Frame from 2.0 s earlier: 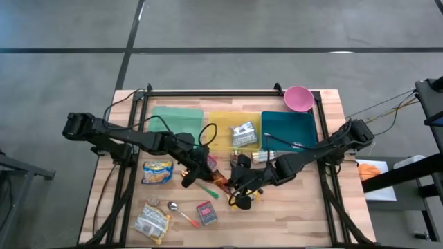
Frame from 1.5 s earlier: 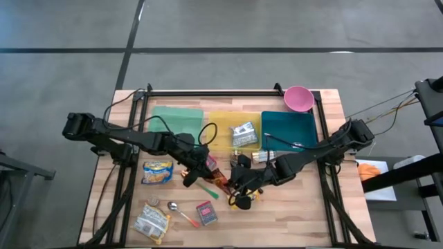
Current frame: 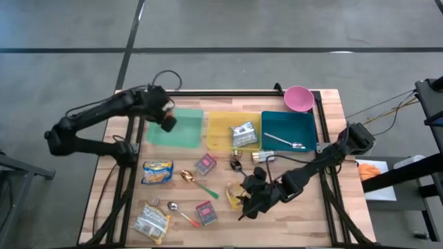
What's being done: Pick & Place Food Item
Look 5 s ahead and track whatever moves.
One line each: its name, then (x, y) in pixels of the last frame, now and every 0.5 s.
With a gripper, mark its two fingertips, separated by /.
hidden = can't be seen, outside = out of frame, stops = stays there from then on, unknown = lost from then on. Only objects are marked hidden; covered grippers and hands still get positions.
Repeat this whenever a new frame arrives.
red-brown sauce bottle: (166, 107) hidden hidden hidden hidden hidden hidden (154, 126) stops
robot's left gripper: (164, 117)/(164, 117) (153, 123)/(153, 123) (152, 125)/(152, 125) (150, 124)/(154, 126) (148, 123)/(155, 128) (150, 120)/(158, 127) (163, 132)/(169, 140) (186, 150)/(187, 161) (184, 158)/(182, 169) (186, 155)/(186, 165) (187, 163)/(187, 174)
robot's right gripper: (237, 196)/(240, 186) (237, 196)/(241, 186) (237, 196)/(241, 186) (237, 196)/(241, 186) (237, 196)/(241, 186) (238, 196)/(242, 185) (237, 193)/(241, 183) (229, 189)/(233, 179) (222, 181)/(226, 172) (215, 183)/(219, 172) (228, 182)/(231, 170)

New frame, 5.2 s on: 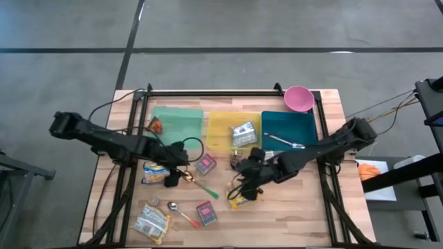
gold spoon with green handle: (199, 184) (199, 184) (199, 184) (199, 184) (200, 185) (203, 184) (206, 184) (210, 184) (211, 185) stops
robot's left gripper: (189, 165)/(188, 176) (195, 175)/(191, 186) (198, 179)/(192, 189) (199, 181)/(194, 190) (197, 184)/(196, 186) (196, 185)/(196, 185) (204, 185)/(204, 185) (210, 185)/(210, 186) (213, 186)/(213, 186) (214, 189)/(214, 189) (213, 190)/(213, 190)
robot's right gripper: (238, 179)/(241, 168) (246, 175)/(248, 165) (250, 173)/(252, 163) (250, 173)/(252, 162) (250, 173)/(252, 162) (250, 173)/(251, 162) (246, 182)/(244, 171) (233, 188)/(231, 179) (228, 188)/(226, 179) (229, 185)/(227, 182) (228, 184)/(228, 184)

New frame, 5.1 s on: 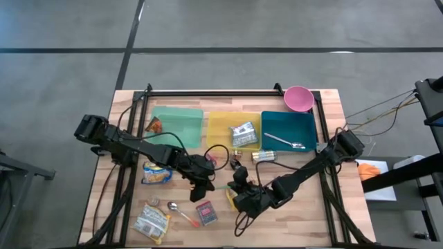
gold spoon with green handle: (213, 187) (230, 177) (248, 163) (269, 142) (284, 131) (282, 130) (280, 130) (278, 131) stops
robot's left gripper: (213, 189)/(213, 190) (213, 188)/(212, 194) (209, 164)/(208, 173) (208, 145)/(208, 155) (207, 140)/(208, 149) stops
robot's right gripper: (228, 184)/(228, 184) (232, 181)/(232, 181) (252, 160)/(252, 160) (282, 143)/(282, 143) (293, 138)/(293, 138) (287, 141)/(287, 140) (290, 140)/(290, 140) (292, 147)/(292, 147) (290, 147)/(290, 147) (284, 146)/(284, 145) (284, 147)/(284, 147)

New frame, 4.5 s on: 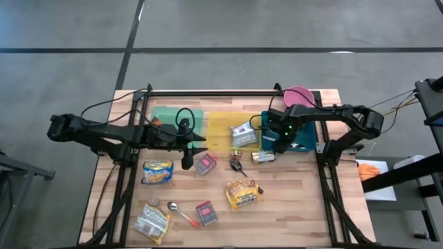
robot's right gripper: (284, 146)/(284, 145) (284, 147)/(284, 147) (283, 147)/(283, 146) (280, 147)/(284, 142) (281, 142)/(284, 137) (279, 150)/(280, 144) (267, 157)/(266, 150) (265, 162)/(264, 155) (261, 164)/(259, 158) (260, 165)/(259, 158) (255, 162)/(255, 156)

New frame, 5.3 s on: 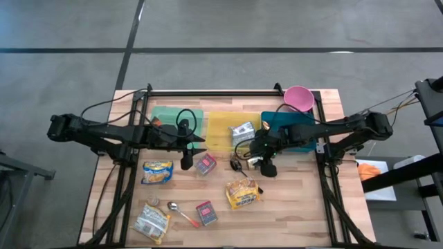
spice jar with white label: (259, 160) (259, 160) (259, 160) (259, 160) (259, 160) (259, 160) (259, 160) (259, 161) (259, 162) (256, 163) (250, 164)
robot's right gripper: (253, 166)/(252, 159) (253, 164)/(253, 157) (254, 167)/(253, 155) (253, 169)/(254, 153) (259, 171)/(258, 154) (262, 173)/(260, 156) (264, 172)/(261, 156) (262, 173)/(259, 157) (263, 170)/(260, 156) (262, 169)/(260, 158) (255, 172)/(256, 161)

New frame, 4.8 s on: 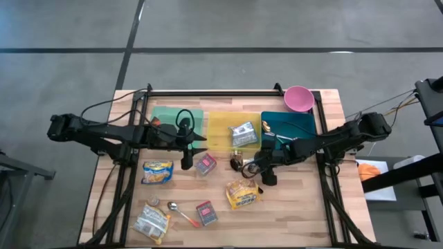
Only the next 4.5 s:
spice jar with white label: (253, 164) (244, 164) (242, 165) (235, 167) (235, 168) (235, 168) (234, 169) (232, 172) (230, 172) (226, 175)
robot's left gripper: (207, 140)/(208, 149) (212, 142)/(213, 152) (214, 151)/(211, 166) (222, 152)/(217, 170) (226, 156)/(220, 174) (227, 157)/(222, 175) (227, 159)/(220, 178) (226, 159)/(219, 179) (226, 160)/(219, 179) (226, 166)/(217, 183)
robot's right gripper: (257, 171)/(257, 160) (252, 171)/(253, 160) (246, 174)/(246, 163) (239, 176)/(239, 165) (238, 177)/(238, 166) (239, 178)/(238, 166) (238, 178)/(237, 167) (236, 180)/(235, 169) (234, 180)/(232, 170) (232, 183)/(230, 173)

